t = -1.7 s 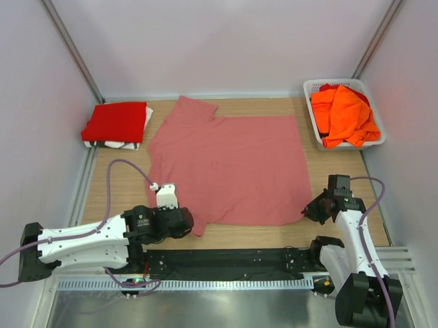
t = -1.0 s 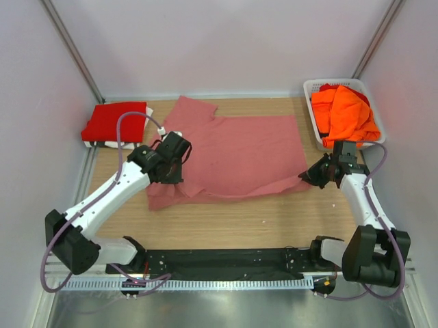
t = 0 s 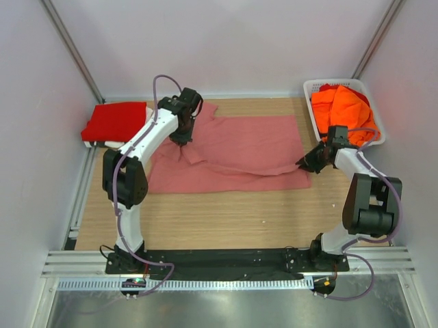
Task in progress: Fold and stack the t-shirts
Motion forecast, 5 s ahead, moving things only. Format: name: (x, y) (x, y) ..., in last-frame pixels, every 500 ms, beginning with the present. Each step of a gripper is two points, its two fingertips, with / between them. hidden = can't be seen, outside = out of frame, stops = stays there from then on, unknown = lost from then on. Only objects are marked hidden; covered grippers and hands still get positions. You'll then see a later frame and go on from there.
pink t-shirt: (224, 150) (224, 150) (224, 150) (223, 153) (223, 158) stops
robot's left gripper: (182, 145)/(182, 145) (168, 133)/(184, 135) (165, 179)/(179, 176) (169, 189)/(181, 186) (164, 198)/(175, 195) (174, 180)/(184, 178) (179, 176)/(188, 174) (183, 154)/(191, 153) (178, 119)/(192, 117) (173, 105)/(185, 99) (181, 107)/(188, 100)
robot's right gripper: (298, 164)/(299, 167) (301, 151)/(311, 165) (280, 162)/(292, 170) (282, 177)/(295, 186) (284, 186)/(297, 196) (285, 185)/(300, 196) (286, 187)/(301, 198) (285, 188)/(300, 198) (282, 187)/(297, 196) (278, 186)/(292, 194) (277, 187)/(291, 195)

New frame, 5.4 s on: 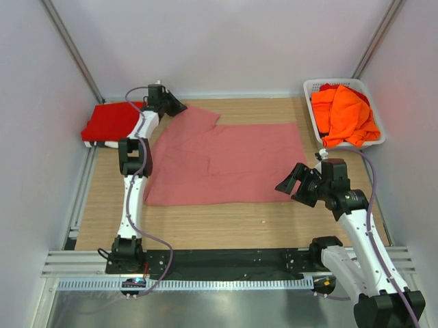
pink t-shirt: (224, 160) (224, 161) (229, 167) (231, 167) (231, 167) (231, 168) (230, 168) (230, 168) (229, 174) stops
robot's left gripper: (187, 107)/(187, 107) (182, 107)/(182, 107) (185, 127)/(185, 127) (183, 136)/(183, 136) (182, 138)/(182, 138) (180, 138)/(180, 138) (171, 134)/(171, 134) (165, 133)/(165, 133) (158, 147)/(158, 147) (148, 170)/(163, 167) (160, 174)/(170, 170)
robot's right gripper: (277, 188)/(291, 196) (278, 162)/(294, 172) (287, 119)/(302, 126) (286, 118)/(299, 124) (287, 123)/(295, 126) (291, 123)/(292, 124) (290, 134)/(291, 134) (296, 127)/(296, 127) (300, 144)/(301, 144) (299, 158)/(317, 167) (281, 151)/(294, 158)

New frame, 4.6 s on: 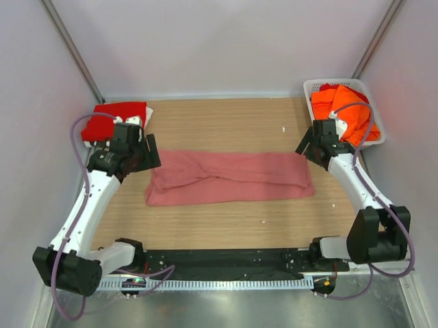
pink t-shirt: (229, 177) (229, 177) (222, 178) (207, 195) (207, 195) (207, 195) (211, 187) (216, 172) (218, 167) stops
robot's left gripper: (144, 165)/(160, 161) (164, 177)/(173, 174) (174, 168)/(180, 166) (207, 124)/(226, 121) (167, 124)/(192, 120) (146, 179)/(170, 175) (140, 190)/(163, 186) (142, 188)/(165, 185) (146, 187)/(169, 182) (168, 214)/(187, 207) (179, 222)/(194, 218)
robot's right gripper: (302, 151)/(320, 161) (275, 159)/(288, 164) (255, 176)/(268, 180) (211, 210)/(230, 208) (231, 165)/(248, 167) (218, 128)/(231, 131) (222, 130)/(222, 130) (234, 107)/(241, 109) (244, 105)/(264, 109) (235, 202)/(250, 202) (235, 221)/(247, 220)

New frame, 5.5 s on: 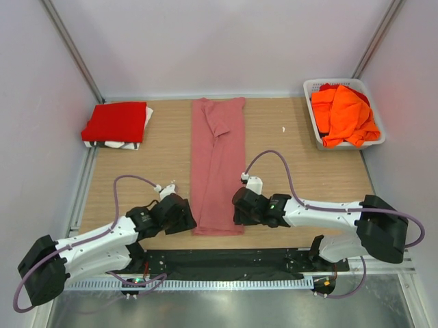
pink t-shirt: (218, 167) (218, 167) (219, 167) (220, 169) (221, 170) (221, 170) (221, 170) (221, 171) (223, 172) (222, 168) (221, 154)
robot's left gripper: (183, 228)/(196, 224) (189, 225)/(196, 223) (193, 224)/(193, 224) (193, 224)/(193, 224) (186, 229)/(197, 226) (184, 233)/(195, 229) (191, 233)/(199, 230) (197, 232)/(197, 232) (199, 237)/(199, 237) (200, 223)/(200, 223) (194, 192)/(194, 192)
robot's right gripper: (235, 219)/(245, 218) (234, 221)/(243, 221) (241, 222)/(241, 222) (253, 226)/(253, 226) (252, 227)/(265, 227) (244, 231)/(255, 232) (246, 233)/(251, 234) (250, 234)/(251, 234) (256, 236)/(256, 236) (253, 221)/(253, 221) (255, 186)/(255, 186)

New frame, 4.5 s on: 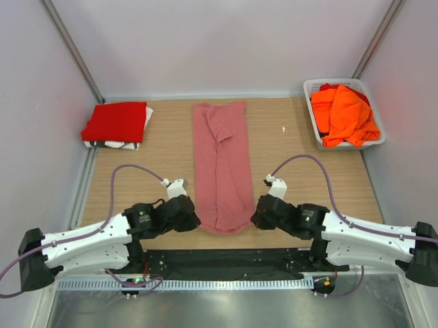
pink t-shirt: (222, 168) (221, 154) (221, 149) (221, 148) (221, 147) (220, 142) stops
robot's left gripper: (200, 221)/(200, 221) (194, 190)/(194, 190) (196, 169)/(196, 169) (197, 155)/(197, 155) (198, 158)/(198, 158) (194, 146)/(201, 144) (186, 151)/(197, 148) (200, 151)/(209, 149) (190, 149)/(201, 146) (187, 187)/(198, 182) (191, 186)/(201, 181)
robot's right gripper: (253, 219)/(253, 219) (255, 183)/(255, 183) (252, 161)/(252, 161) (250, 150)/(250, 150) (247, 153)/(247, 153) (240, 140)/(257, 140) (244, 147)/(253, 147) (235, 145)/(241, 145) (242, 137)/(256, 138) (246, 177)/(261, 181) (242, 177)/(254, 181)

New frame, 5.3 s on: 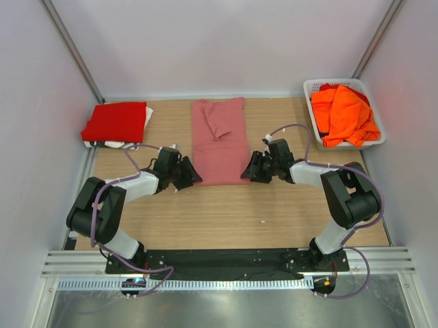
pink t-shirt: (220, 142) (220, 142) (220, 143) (223, 159) (224, 169) (222, 168) (226, 157) (229, 152) (229, 152) (229, 152) (224, 151)
robot's left gripper: (194, 184)/(201, 180) (197, 182)/(202, 179) (200, 182)/(200, 182) (208, 196)/(208, 196) (200, 207)/(200, 207) (199, 193)/(199, 193) (182, 127)/(196, 117) (180, 148)/(194, 137) (198, 146)/(209, 140) (206, 143)/(206, 143) (198, 126)/(198, 126)
robot's right gripper: (242, 177)/(250, 180) (243, 178)/(250, 180) (247, 183)/(248, 183) (255, 193)/(255, 193) (264, 205)/(264, 205) (261, 186)/(261, 186) (237, 105)/(256, 111) (245, 128)/(264, 133) (252, 153)/(270, 158) (257, 151)/(277, 156) (259, 154)/(278, 159)

